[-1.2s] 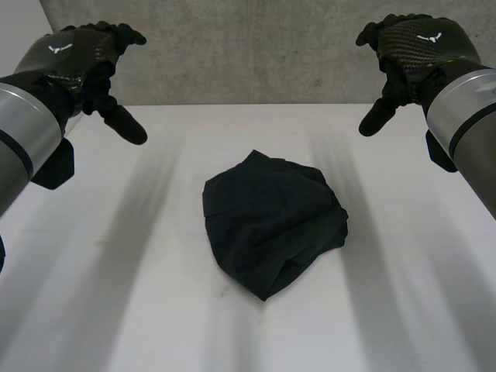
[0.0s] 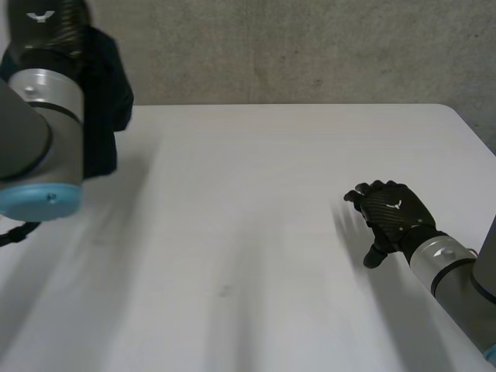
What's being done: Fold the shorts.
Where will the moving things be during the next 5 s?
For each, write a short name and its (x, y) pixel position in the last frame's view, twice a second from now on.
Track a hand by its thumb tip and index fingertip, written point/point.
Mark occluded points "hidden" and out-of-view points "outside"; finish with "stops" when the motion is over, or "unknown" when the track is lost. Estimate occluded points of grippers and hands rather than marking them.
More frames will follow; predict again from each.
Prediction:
dark shorts: (77, 102) (153, 137) (253, 232) (254, 233) (229, 222) (180, 204) (186, 227) (184, 227) (172, 207) (195, 162) (228, 165)
left robot hand: (95, 48)/(87, 23) (167, 143)/(179, 93) (177, 223)/(202, 153) (187, 238)/(200, 196) (191, 197)/(195, 170) (186, 111)/(190, 74) (175, 192)/(182, 118) (117, 275)/(127, 198) (87, 190)/(98, 142) (70, 139)/(81, 109) (118, 68)/(121, 43)
right robot hand: (369, 263)/(346, 198) (369, 240)/(344, 171) (372, 206)/(345, 133) (309, 213)/(288, 170) (270, 204)/(254, 177) (267, 184)/(252, 153) (275, 223)/(260, 186) (313, 240)/(301, 182) (304, 173)/(292, 140) (298, 133)/(287, 115) (318, 95)/(301, 71)

